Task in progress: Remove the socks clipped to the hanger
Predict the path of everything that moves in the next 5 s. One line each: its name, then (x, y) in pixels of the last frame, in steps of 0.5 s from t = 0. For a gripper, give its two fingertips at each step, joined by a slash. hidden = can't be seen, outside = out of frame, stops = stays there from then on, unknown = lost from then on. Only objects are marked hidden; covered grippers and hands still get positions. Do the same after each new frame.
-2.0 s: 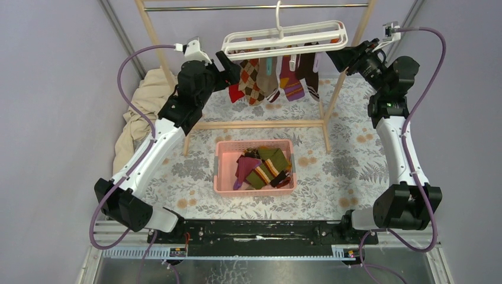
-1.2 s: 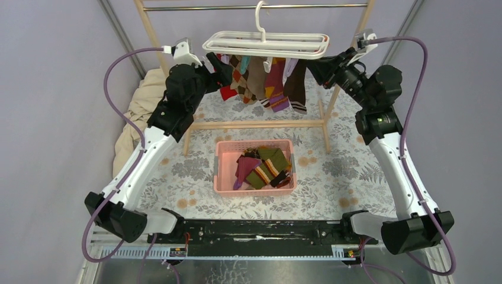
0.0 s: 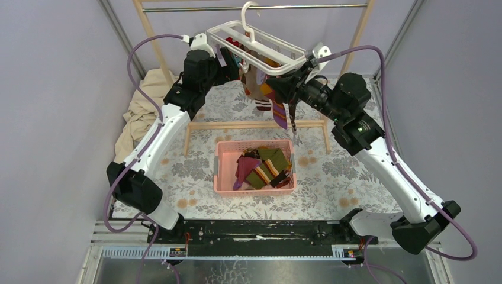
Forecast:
brown sock with white stripes: (292, 107) (278, 104) (272, 114) (267, 113) (275, 112) (273, 114) (271, 115) (268, 115) (264, 112) (259, 113) (253, 113)
maroon sock with orange cuff: (277, 104) (272, 102) hidden hidden (264, 99) (264, 100) (263, 102) (263, 103) hidden hidden (268, 115)
beige sock: (260, 88) hidden hidden hidden hidden hidden hidden hidden hidden hidden (274, 71)
argyle sock: (248, 79) (259, 46) (265, 47) (265, 62) (261, 55) (263, 58) (265, 61) (266, 62) (267, 60) (272, 59) (278, 58)
red sock: (235, 56) (245, 47) (258, 39) (257, 38) (247, 51) (252, 50) (257, 48) (261, 46) (262, 45) (265, 48) (273, 55)
robot's left gripper: (214, 70)/(234, 65) (215, 65)/(235, 60) (213, 65)/(234, 60) (216, 64)/(237, 59) (217, 60)/(237, 56) (217, 61)/(237, 57) (216, 61)/(237, 57) (217, 61)/(238, 57) (217, 62)/(238, 58) (211, 65)/(231, 61) (197, 89)/(218, 83)
robot's right gripper: (267, 80)/(270, 77) (247, 84)/(250, 80) (231, 91)/(236, 84) (233, 127)/(243, 111) (264, 136)/(277, 119) (285, 120)/(302, 111) (283, 106)/(292, 100) (270, 104)/(276, 95) (267, 105)/(267, 105) (259, 108)/(260, 107) (244, 106)/(245, 106)

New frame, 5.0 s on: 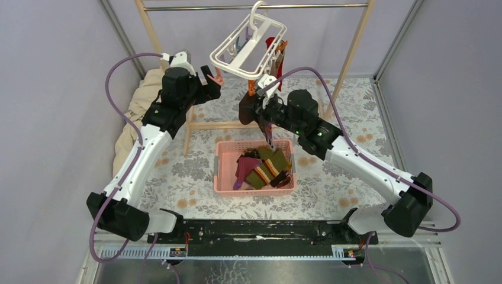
white clip hanger: (249, 46) (251, 42) (254, 38) (259, 35) (261, 37) (261, 39) (256, 40) (254, 42) stops
brown sock with white stripes: (252, 113) (236, 114) (227, 102) (221, 95) (226, 88) (231, 87) (237, 100) (247, 112) (256, 114) (251, 115) (249, 111)
maroon sock with orange cuff: (266, 114) (262, 106) (260, 106) (255, 105) (252, 104) (251, 102) (255, 100) (263, 97) stops
beige sock: (273, 71) (276, 77) (276, 79) (273, 84) (264, 97) (260, 103) (269, 93) (279, 81) (280, 76) stops
argyle sock: (279, 57) (289, 64) (291, 70) (291, 82) (279, 99) (274, 105) (285, 85) (294, 71) (288, 61) (284, 60) (288, 63)
red sock: (275, 57) (296, 63) (300, 67) (307, 77) (304, 88) (301, 92) (301, 80) (301, 67) (292, 58) (286, 57) (292, 61)
robot's left gripper: (197, 90)/(217, 84) (196, 103)/(216, 97) (192, 107)/(212, 101) (191, 110)/(211, 104) (191, 111)/(211, 104) (192, 111)/(211, 105) (200, 123)/(219, 118) (203, 126)/(222, 121) (205, 127)/(224, 123) (217, 130)/(235, 127) (231, 130)/(249, 130)
robot's right gripper: (243, 106)/(244, 106) (229, 102)/(229, 101) (217, 87)/(217, 87) (208, 84)/(208, 83) (211, 86)/(220, 76) (230, 100)/(243, 83) (255, 135)/(269, 121) (252, 135)/(264, 124) (253, 124)/(263, 117) (250, 122)/(253, 120) (247, 121)/(249, 119)

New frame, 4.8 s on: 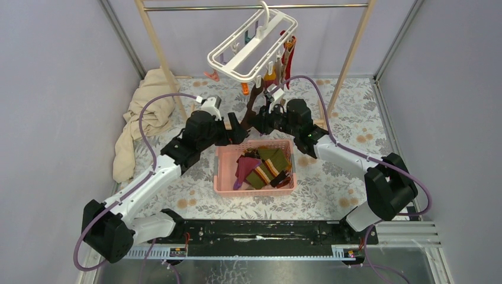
brown sock with white stripes: (250, 112) (245, 110) (236, 108) (234, 100) (233, 93) (245, 107) (247, 100) (242, 105) (236, 110) stops
maroon sock with orange cuff: (267, 97) (261, 97) (256, 95) (254, 95) (257, 93) stops
argyle sock: (286, 60) (291, 69) (296, 78) (295, 81) (296, 82) (293, 73) (293, 69) (294, 72) (296, 75) (295, 77) (294, 79)
red sock: (289, 58) (298, 68) (309, 78) (308, 82) (311, 81) (302, 75) (300, 66) (303, 71) stops
robot's left gripper: (228, 132)/(247, 131) (234, 127)/(248, 128) (242, 126)/(242, 126) (238, 124)/(239, 124) (239, 121)/(240, 121) (224, 118)/(241, 119) (229, 117)/(245, 118) (224, 116)/(241, 118) (232, 125)/(247, 130) (237, 131)/(250, 138) (243, 135)/(243, 135)
robot's right gripper: (248, 121)/(250, 119) (247, 121)/(249, 119) (251, 121)/(255, 118) (251, 119)/(257, 113) (245, 131)/(257, 120) (247, 133)/(261, 123) (245, 118)/(249, 114) (246, 112)/(246, 112) (243, 122)/(243, 122) (234, 127)/(234, 127) (232, 129)/(232, 129)

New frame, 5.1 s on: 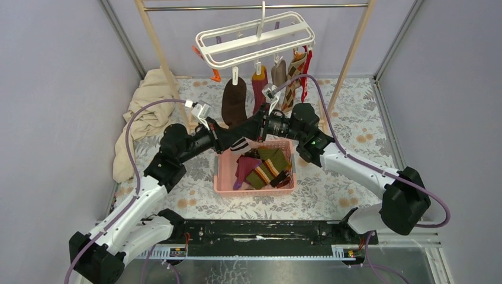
white clip hanger: (255, 40) (254, 41) (255, 40) (255, 40) (254, 39) (250, 38) (247, 39) (244, 39) (241, 40) (238, 40) (236, 40)
brown sock with white stripes: (235, 112) (231, 111) (229, 112) (229, 114) (230, 117) (229, 117) (229, 118) stops
maroon sock with orange cuff: (259, 93) (259, 96) (258, 102) (256, 102) (254, 102) (252, 98) (249, 96) (247, 97) stops
beige sock: (278, 80) (277, 85) (275, 92) (274, 94) (274, 95) (271, 93) (268, 91) (266, 92) (264, 93) stops
argyle sock: (293, 79) (293, 80) (292, 83) (291, 84) (291, 83) (288, 80) (285, 79) (282, 79) (280, 80) (277, 80) (275, 80)
red sock: (306, 74) (305, 73) (306, 71) (306, 70) (304, 69) (300, 66) (297, 64) (293, 65) (291, 67) (288, 68) (285, 68)
robot's right gripper: (233, 129)/(234, 128) (243, 118)/(248, 111) (246, 92)/(249, 82) (242, 81)/(244, 72) (237, 76)/(238, 69) (232, 75)/(232, 68) (230, 72)/(229, 66) (227, 74)/(226, 68) (225, 75)/(224, 70) stops

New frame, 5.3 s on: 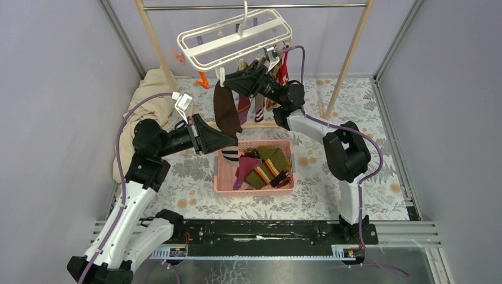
white clip hanger: (235, 40) (236, 40) (236, 40) (227, 41) (229, 42) (229, 41) (225, 42) (225, 41) (224, 41) (219, 42) (217, 42)
maroon sock with orange cuff: (243, 97) (242, 97) (241, 96) (237, 95) (239, 96) (237, 95) (236, 95) (236, 95) (235, 95) (233, 95) hidden
beige sock: (260, 93) (259, 92) (258, 92) (252, 95) (258, 93) (252, 96) (254, 93) (252, 95) (251, 94) (247, 95) (247, 95)
argyle sock: (274, 79) (275, 79) (276, 79) (266, 81) (271, 77) (269, 82) (267, 78) (264, 79) (266, 73) (259, 78) (260, 79)
red sock: (283, 68) (287, 67) (290, 65) (276, 67) (280, 65) (283, 66) (278, 67) (276, 65) (277, 63) (269, 63) (268, 63)
robot's right gripper: (224, 82)/(222, 77) (224, 78)/(220, 72) (223, 75)/(219, 69) (222, 79)/(218, 74) (222, 79)/(217, 73) (220, 79)/(215, 73) (218, 80)/(214, 75) (215, 80)/(210, 75) (213, 79)/(209, 74) (212, 80)/(208, 75) (209, 79)/(204, 74)

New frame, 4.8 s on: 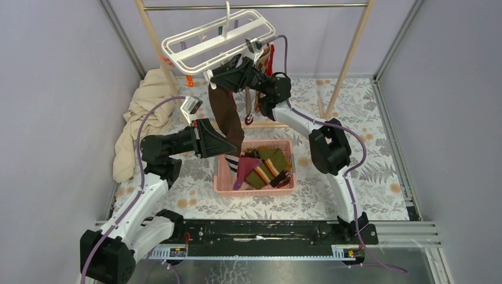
white clip hanger: (219, 42) (215, 43) (209, 44) stops
brown sock with white stripes: (226, 125) (227, 126) (238, 153) (238, 154) (234, 164) (232, 167) (231, 169) (233, 161) (236, 164) stops
maroon sock with orange cuff: hidden hidden (232, 105) (221, 101) (224, 101) (225, 101) (225, 101) (223, 97) stops
beige sock: (249, 95) (246, 95) (244, 93) (238, 82) (240, 84) (240, 86) (240, 89) stops
argyle sock: (261, 78) (257, 80) (253, 80) (253, 72) (255, 77) (254, 79) (254, 80) stops
red sock: (270, 64) (266, 63) (261, 63) (259, 61) (267, 69) (265, 72) (264, 74) (265, 75) (267, 76) stops
robot's left gripper: (238, 146)/(237, 146) (239, 146)/(238, 147) (239, 146)/(239, 147) (239, 148)/(239, 148) (243, 150)/(243, 150) (244, 162)/(246, 161) (231, 164)/(246, 160) (233, 142)/(246, 142) (230, 157)/(247, 156) (224, 153)/(243, 153) (212, 149)/(231, 148)
robot's right gripper: (210, 79)/(206, 74) (208, 78)/(204, 74) (206, 75)/(205, 74) (213, 95)/(208, 91) (235, 120)/(232, 117) (245, 136)/(252, 132) (259, 154)/(269, 149) (271, 159)/(282, 153) (271, 163)/(283, 159) (269, 166)/(282, 162) (252, 159)/(268, 152)

